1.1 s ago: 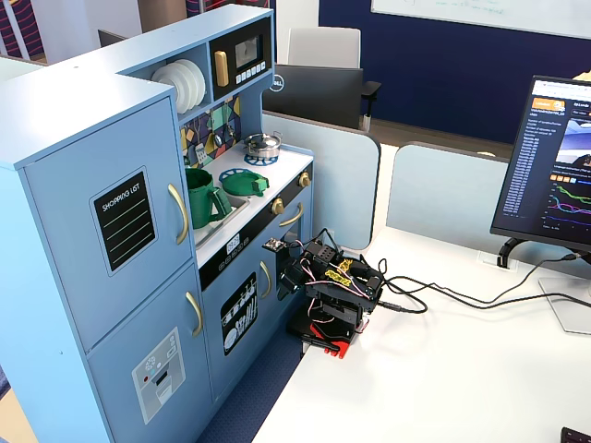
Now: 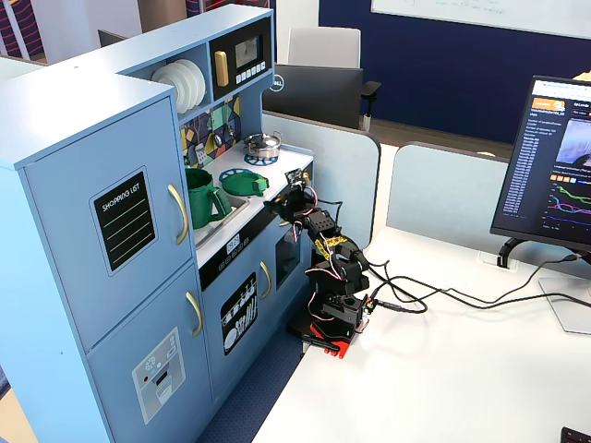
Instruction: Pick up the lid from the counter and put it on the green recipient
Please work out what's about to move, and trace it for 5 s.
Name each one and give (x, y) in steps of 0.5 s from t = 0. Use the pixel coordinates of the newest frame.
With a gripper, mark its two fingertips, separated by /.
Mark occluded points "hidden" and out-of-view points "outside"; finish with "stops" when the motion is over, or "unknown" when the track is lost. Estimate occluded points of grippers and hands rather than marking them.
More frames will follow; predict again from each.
green lid: (245, 184) (245, 184) (245, 184) (242, 180) (229, 164) (209, 155) (196, 169) (194, 176) stops
black robot gripper: (263, 204)/(266, 202) (251, 194)/(260, 191) (240, 186)/(256, 180) (243, 183)/(253, 177) (238, 166)/(246, 160) (219, 157)/(229, 151) (206, 169)/(215, 162) (202, 176)/(212, 167) (216, 194)/(225, 187) (239, 223)/(245, 219) (262, 252)/(266, 250)

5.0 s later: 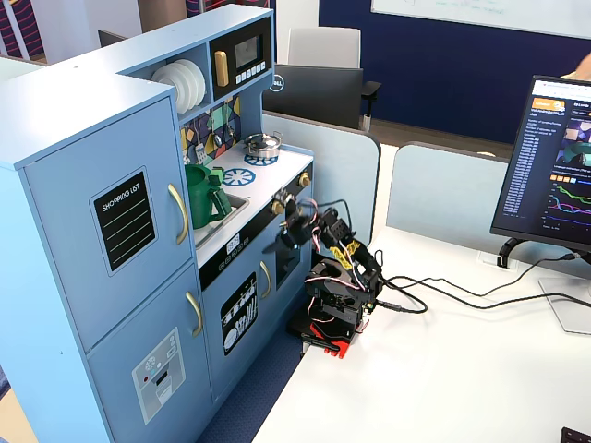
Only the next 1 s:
black robot gripper: (262, 252)/(266, 250) (282, 303)/(284, 301) (279, 300)/(282, 298)

